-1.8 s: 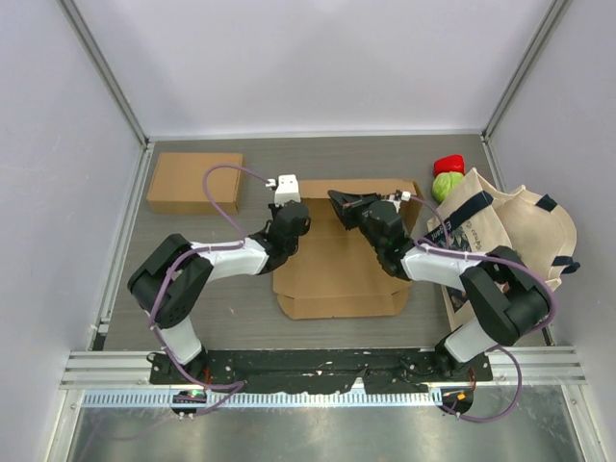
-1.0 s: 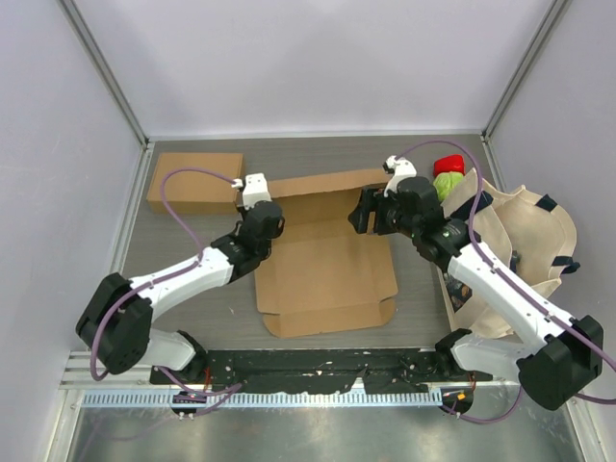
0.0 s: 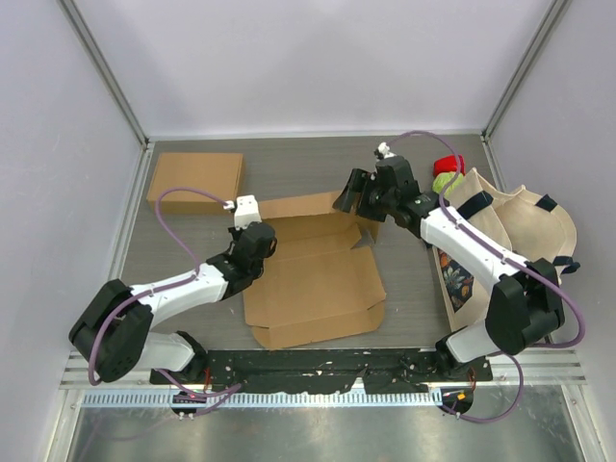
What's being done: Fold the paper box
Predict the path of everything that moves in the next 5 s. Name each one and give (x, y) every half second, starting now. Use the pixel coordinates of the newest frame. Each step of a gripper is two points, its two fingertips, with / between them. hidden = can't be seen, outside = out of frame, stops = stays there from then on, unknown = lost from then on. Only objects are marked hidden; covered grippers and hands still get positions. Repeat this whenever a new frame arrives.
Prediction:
robot's left gripper: (253, 231)/(254, 231) (252, 232)/(254, 231) (252, 232)/(254, 232) (252, 232)/(253, 232) (252, 232)/(253, 232) (252, 232)/(254, 232) (250, 234)/(258, 232) (227, 233)/(249, 227) (244, 246)/(266, 245) (249, 240)/(268, 240) (255, 236)/(267, 236)
robot's right gripper: (335, 206)/(357, 212) (334, 192)/(357, 196) (343, 203)/(358, 212) (363, 240)/(363, 240) (348, 231)/(348, 231) (357, 229)/(368, 229) (366, 234)/(383, 233) (371, 226)/(379, 226) (362, 216)/(382, 216) (333, 168)/(346, 169) (277, 187)/(282, 188)

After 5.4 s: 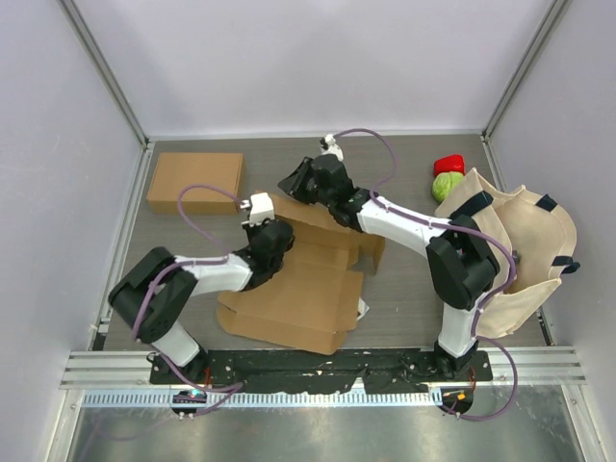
unfolded brown paper box: (301, 275) (300, 273) (300, 273) (300, 273) (301, 273) (302, 272) (296, 271) (289, 258) (283, 239) (277, 237) (277, 237)
small white picture packet: (341, 306) (337, 308) (337, 308) (337, 308) hidden hidden hidden hidden (292, 293) (285, 294) (287, 295)
robot's left gripper: (257, 224)/(258, 223) (244, 232)/(261, 227) (242, 235)/(260, 231) (332, 273)/(337, 274) (349, 275)/(349, 275) (352, 269)/(353, 269) (338, 274)/(348, 276) (336, 256)/(355, 262) (350, 255)/(351, 255) (323, 251)/(339, 255) (298, 255)/(299, 255)
robot's right gripper: (279, 187)/(284, 189) (284, 179)/(295, 183) (372, 196)/(394, 199) (370, 253)/(389, 254) (371, 253)/(381, 252) (362, 251)/(363, 251) (355, 251)/(356, 251) (353, 250)/(354, 250) (350, 249)/(354, 250) (371, 222)/(394, 227) (367, 232)/(386, 233)

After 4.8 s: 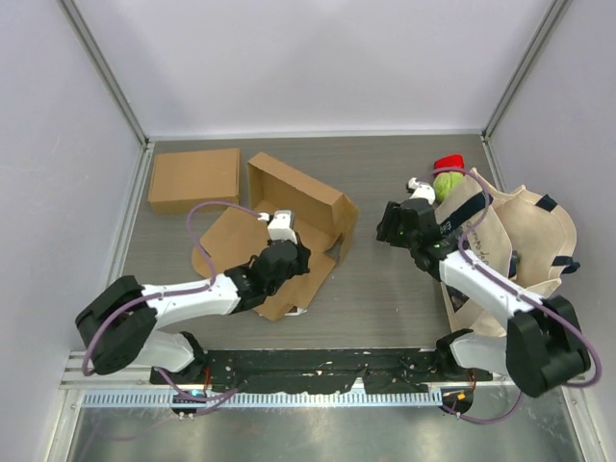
unfolded brown paper box: (277, 237) (278, 240) (281, 248) (282, 243) (283, 243) (287, 251) (290, 259) (305, 259) (312, 264) (310, 269) (309, 270)
small white picture packet: (285, 294) (294, 297) (302, 300) (290, 302) (295, 303) (309, 309) (324, 316) (330, 318) hidden hidden hidden
robot's left gripper: (308, 249)/(308, 249) (304, 257)/(304, 257) (309, 258)/(309, 258) (314, 263)/(314, 263) (318, 262)/(318, 262) (319, 261)/(319, 261) (317, 263)/(317, 262) (264, 234)/(283, 230) (237, 242)/(266, 238) (250, 225)/(251, 225) (249, 224)/(250, 224)
robot's right gripper: (378, 228)/(397, 231) (340, 241)/(356, 233) (345, 236)/(363, 232) (349, 252)/(368, 247) (330, 246)/(348, 240) (327, 230)/(348, 225) (342, 219)/(344, 219) (345, 210)/(346, 210) (335, 216)/(336, 215) (336, 218)/(338, 217) (336, 213)/(343, 213)

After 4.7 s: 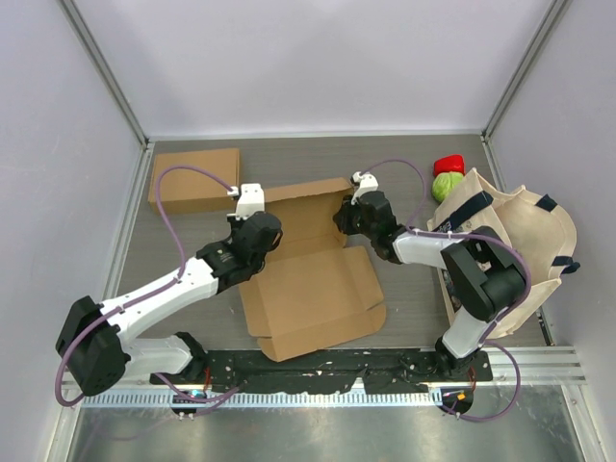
unfolded brown paper box: (309, 269) (308, 271) (308, 272) (307, 278) (304, 277) (302, 274) (300, 265) (301, 260) (303, 257) (310, 265) (312, 265)
robot's left gripper: (249, 225)/(250, 225) (249, 224)/(250, 224) (252, 226)/(253, 226) (248, 228)/(249, 228) (246, 229)/(247, 229) (238, 227)/(239, 227) (228, 232)/(252, 225) (293, 244)/(320, 262) (271, 231)/(298, 243) (237, 229)/(263, 226) (241, 230)/(264, 228)
robot's right gripper: (336, 217)/(340, 216) (337, 213)/(346, 212) (347, 212)/(349, 211) (340, 210)/(360, 209) (358, 252)/(385, 252) (365, 269)/(386, 274) (356, 274)/(357, 274) (356, 264)/(356, 265) (359, 268)/(359, 268) (366, 238)/(385, 241) (352, 209)/(368, 207)

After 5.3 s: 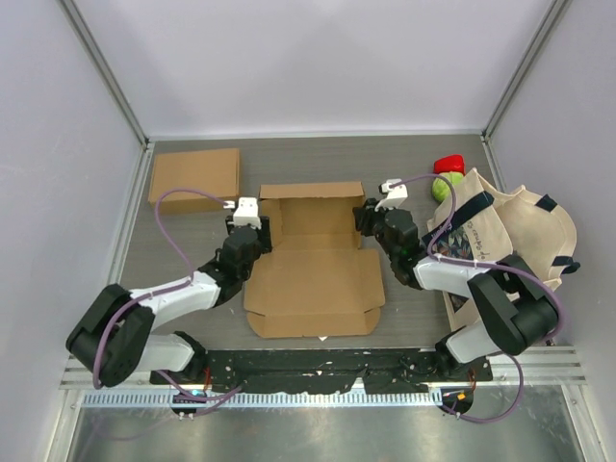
unfolded brown paper box: (313, 262) (308, 256) (304, 260) (306, 266) (297, 260) (299, 262) (306, 270) (301, 266) (296, 263) (300, 269) (299, 267)
small white picture packet: (321, 311) (321, 314) (319, 317) (318, 319) (317, 320) (320, 322) (326, 327) stops
robot's left gripper: (247, 226)/(266, 227) (260, 208)/(261, 207) (247, 216)/(267, 213) (238, 223)/(259, 218) (253, 214)/(254, 213) (241, 224)/(261, 219) (238, 230)/(256, 225) (247, 218)/(248, 218) (244, 216)/(253, 213) (238, 239)/(261, 232) (235, 230)/(256, 224)
robot's right gripper: (355, 208)/(362, 208) (356, 207)/(359, 206) (353, 209)/(356, 209) (351, 209)/(353, 209) (347, 210)/(349, 209) stops

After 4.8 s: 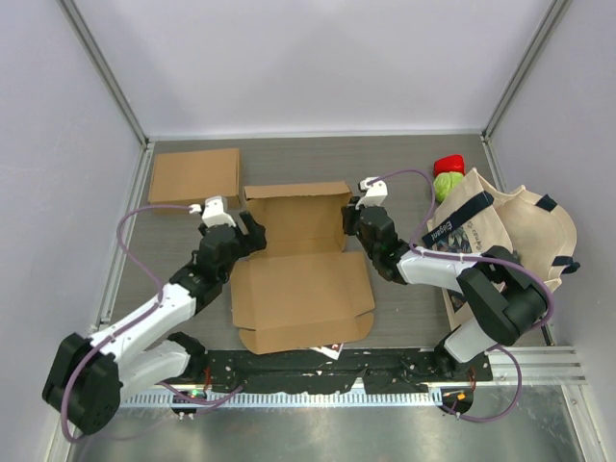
unfolded brown paper box: (300, 269) (296, 263) (291, 258) (302, 244) (302, 246) (298, 228) (300, 231) (297, 233) (298, 229) (275, 215) (291, 229)
closed brown cardboard box: (194, 181) (194, 181) (194, 181) (194, 181) (194, 181) (194, 181) (194, 181) (194, 181) (192, 181) (175, 179) (173, 179)
robot's left gripper: (235, 233)/(261, 226) (244, 230)/(252, 228) (246, 219)/(247, 219) (243, 225)/(244, 224) (245, 226)/(246, 226) (236, 233)/(261, 224) (303, 246)/(331, 266) (332, 272)/(344, 303) (343, 272)/(344, 273) (321, 202)/(321, 202) (314, 170)/(314, 170)
robot's right gripper: (344, 208)/(346, 208) (343, 208)/(346, 208) (337, 207)/(343, 206) (361, 223)/(387, 226) (363, 268)/(377, 272) (358, 251)/(358, 251) (361, 254)/(361, 254) (362, 256)/(362, 256) (364, 243)/(366, 245) (396, 220)/(419, 228) (348, 295)/(361, 297)

